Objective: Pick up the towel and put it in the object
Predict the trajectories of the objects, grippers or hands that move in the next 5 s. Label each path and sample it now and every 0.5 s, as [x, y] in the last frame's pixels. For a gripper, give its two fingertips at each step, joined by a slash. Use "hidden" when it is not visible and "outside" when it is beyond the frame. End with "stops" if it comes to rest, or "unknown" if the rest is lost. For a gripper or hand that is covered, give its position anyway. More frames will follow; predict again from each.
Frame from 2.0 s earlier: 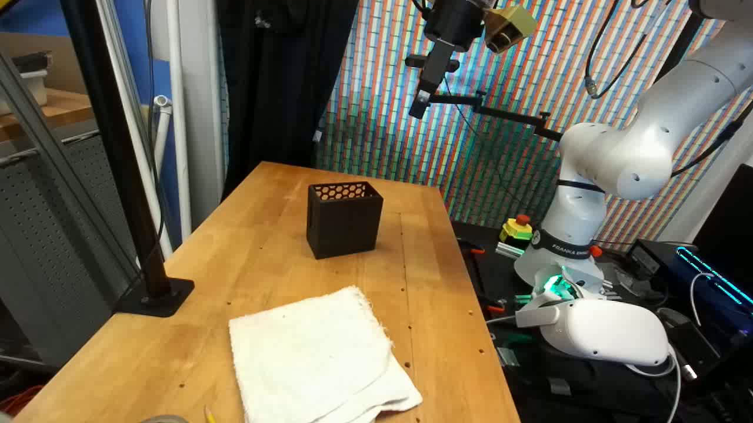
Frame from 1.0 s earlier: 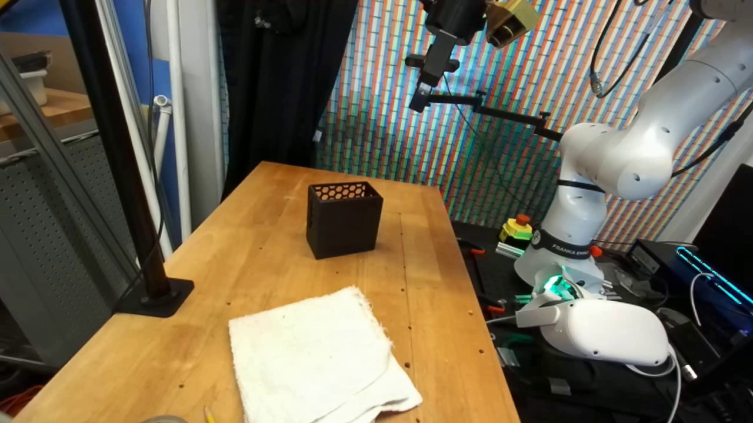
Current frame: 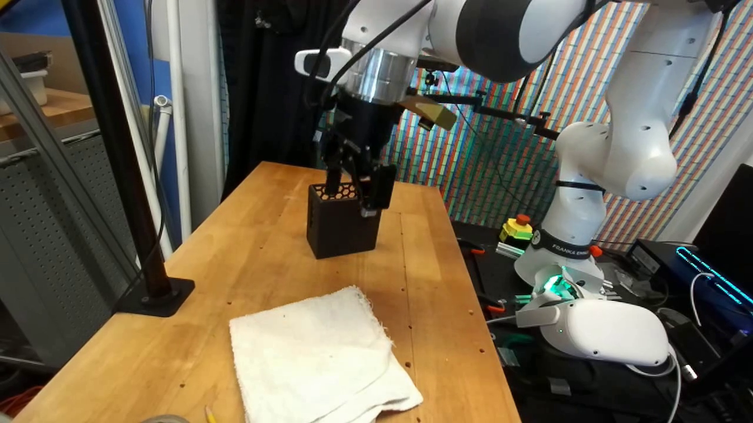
white towel: [318, 362] [319, 362] [319, 363] [320, 363] [317, 362] [329, 341] [369, 282] [392, 199] [382, 148] [343, 155] [325, 175]
gripper: [332, 192]/[359, 223] [295, 277]/[341, 311] [307, 330]/[357, 352] [309, 350]/[353, 370] [318, 363]/[334, 373] [341, 336]/[342, 336] [377, 267]/[377, 268] [398, 181]/[398, 182] [387, 138]/[387, 139] [347, 146]/[347, 147] [323, 176]/[323, 176]

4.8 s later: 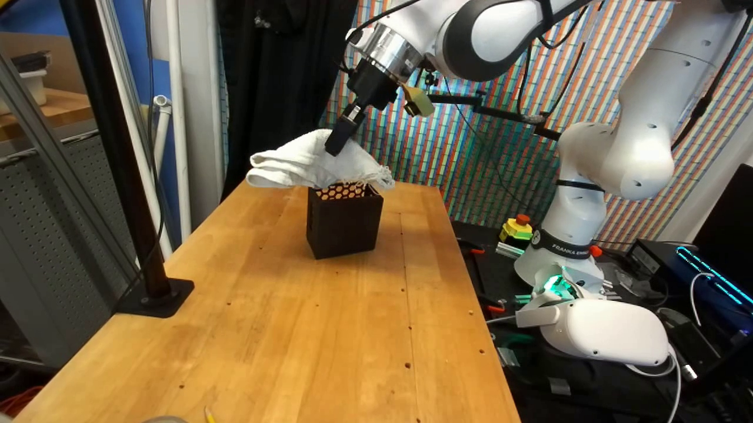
white towel: [319, 165] [334, 192] [352, 190] [370, 182] [369, 173] [351, 178] [344, 185] [343, 190] [342, 195] [344, 197] [348, 197]
gripper: [326, 160]/[326, 161] [334, 191]/[334, 191] [371, 199]/[370, 199] [381, 181]/[381, 181] [378, 163]/[378, 163] [356, 166]/[356, 166] [346, 185]/[346, 185] [339, 204]/[339, 204] [341, 210]/[341, 210] [345, 209]/[338, 211] [365, 182]/[344, 191]

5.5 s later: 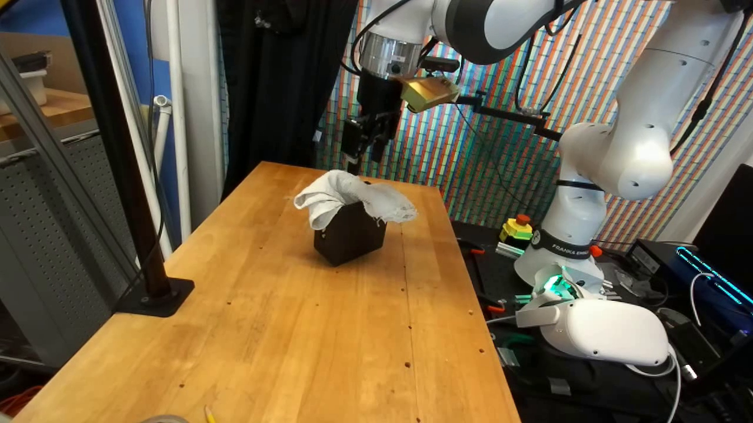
gripper: [374, 160]/[353, 172] [364, 161]/[356, 165] [352, 181]/[351, 181] [347, 198]/[346, 199] [349, 204]/[348, 204] [355, 228]/[354, 229] [356, 227]/[354, 228] [357, 224]/[356, 225] [365, 203]/[363, 204] [386, 174]/[385, 175] [399, 178]/[399, 179]

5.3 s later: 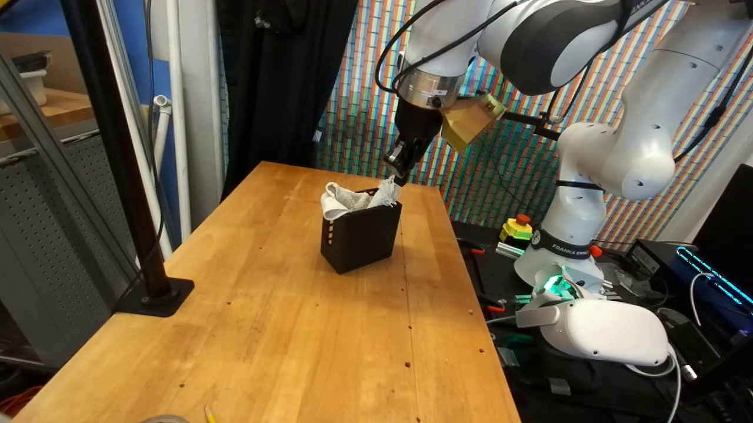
white towel: [358, 208] [358, 209] [356, 211] [354, 216] [352, 223] [342, 226] stops
black perforated box: [360, 230] [360, 230] [360, 230] [359, 231] [356, 231] [345, 233] stops
gripper: [399, 181]/[398, 182] [387, 186]/[386, 187] [368, 199]/[367, 200] [367, 204]/[366, 205] [360, 223]/[359, 224] [345, 233]/[345, 233] [346, 228]/[346, 229] [352, 200]/[352, 201] [333, 168]/[332, 169] [300, 172]/[299, 173] [290, 199]/[289, 200]

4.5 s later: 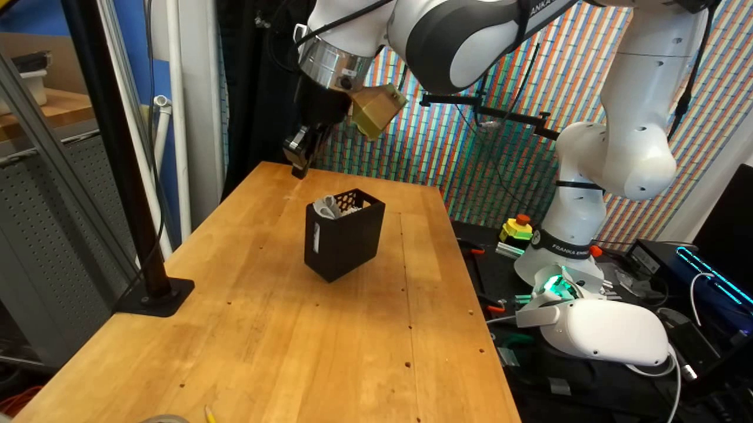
white towel: [341, 226] [341, 226] [341, 226] [341, 226] [341, 227] [341, 229] [340, 232] [338, 234] [331, 236] stops
black perforated box: [344, 234] [344, 234] [344, 234] [344, 234] [344, 234] [343, 234] [343, 233] [340, 233] [333, 232] stops
gripper: [298, 174]/[297, 175] [290, 200]/[289, 201] [298, 206]/[297, 207] [317, 209]/[316, 210] [333, 205]/[332, 206] [341, 208]/[340, 209] [341, 208]/[340, 209] [339, 228]/[338, 229] [334, 234]/[333, 235] stops

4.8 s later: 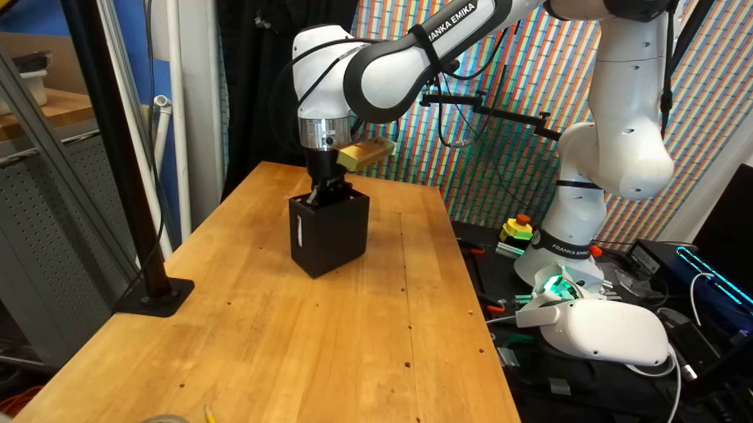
white towel: [328, 235] [328, 235] [327, 230] [326, 228] [326, 228] [326, 229] [326, 230] [327, 234] [324, 238] [317, 240] [311, 239]
black perforated box: [328, 230] [329, 233] [329, 233] [328, 233] [328, 233] [328, 233] [328, 233] [328, 233] [325, 234] [318, 234] [312, 233]
gripper: [333, 232]/[332, 233] [332, 229]/[331, 230] [330, 216]/[329, 217] [326, 183]/[325, 184] [320, 179]/[319, 179] [314, 189]/[313, 190] [315, 202]/[314, 203] [318, 210]/[317, 211] [322, 226]/[321, 227] [318, 230]/[317, 230] [309, 233]/[308, 233]

